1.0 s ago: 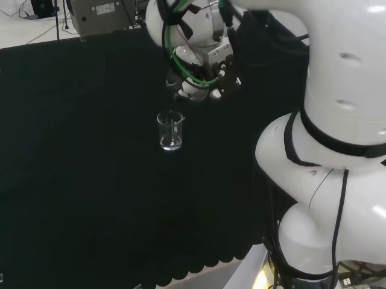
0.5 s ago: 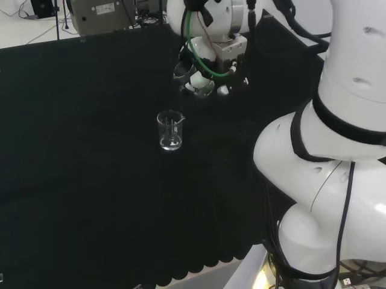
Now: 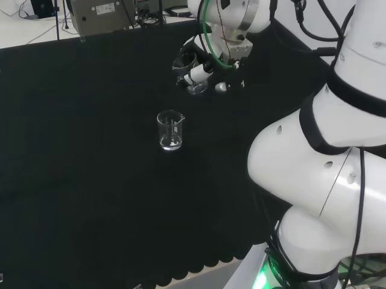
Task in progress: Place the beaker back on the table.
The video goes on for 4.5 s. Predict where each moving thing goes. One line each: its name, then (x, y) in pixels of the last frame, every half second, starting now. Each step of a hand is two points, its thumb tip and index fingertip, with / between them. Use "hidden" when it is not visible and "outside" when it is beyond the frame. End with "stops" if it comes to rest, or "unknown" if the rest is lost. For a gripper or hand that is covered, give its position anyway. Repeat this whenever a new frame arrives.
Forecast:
clear glass beaker: (191, 75) (184, 82) (183, 87) (183, 92) (182, 96) (184, 97) stops
five-fingered robot hand: (180, 83)/(180, 60) (174, 89)/(173, 69) (173, 93)/(174, 73) (173, 97)/(175, 76) (173, 100)/(176, 79) (175, 101)/(176, 79) (177, 102)/(177, 78) (177, 99)/(175, 75) (176, 92)/(177, 64) (178, 79)/(179, 47)

